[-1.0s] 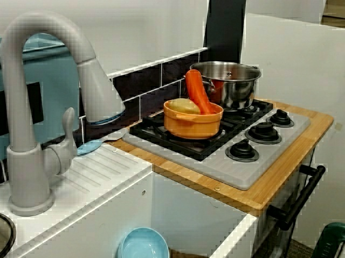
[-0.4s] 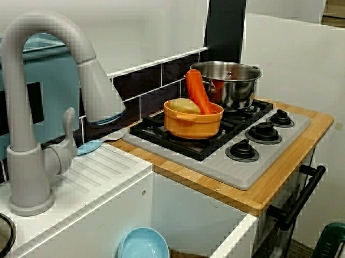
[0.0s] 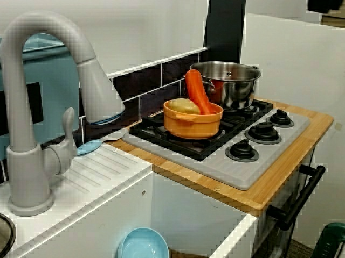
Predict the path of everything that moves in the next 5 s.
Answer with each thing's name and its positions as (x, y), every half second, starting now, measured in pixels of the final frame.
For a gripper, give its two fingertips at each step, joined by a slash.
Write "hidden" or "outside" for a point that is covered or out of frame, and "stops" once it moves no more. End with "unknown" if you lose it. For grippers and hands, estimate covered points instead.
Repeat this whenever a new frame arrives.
stainless steel pot: (225, 85) (225, 85) (225, 85) (225, 85) (225, 85) (225, 85) (225, 85) (226, 86) (230, 87) (234, 88) (236, 89)
black robot gripper: (318, 12)/(332, 9) (262, 32)/(277, 32) (241, 47)/(256, 47) (228, 60)/(244, 60) (221, 69)/(237, 70) (221, 74)/(239, 75) (222, 80)/(240, 79) (223, 85)/(241, 84) (224, 92)/(242, 89) (225, 97)/(242, 94) (228, 98)/(241, 95)

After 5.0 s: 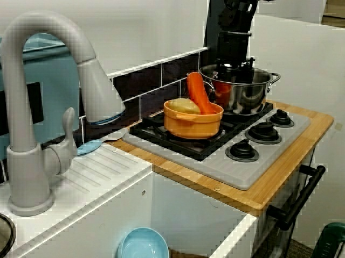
black robot gripper: (228, 98)/(241, 95) (230, 99)/(241, 96) (232, 100)/(240, 97) (234, 100)/(239, 99) (234, 85)/(239, 83) (233, 67)/(241, 66) (228, 60)/(246, 57) (226, 61)/(246, 57) (225, 67)/(244, 63) (224, 74)/(242, 70) (225, 84)/(243, 81)

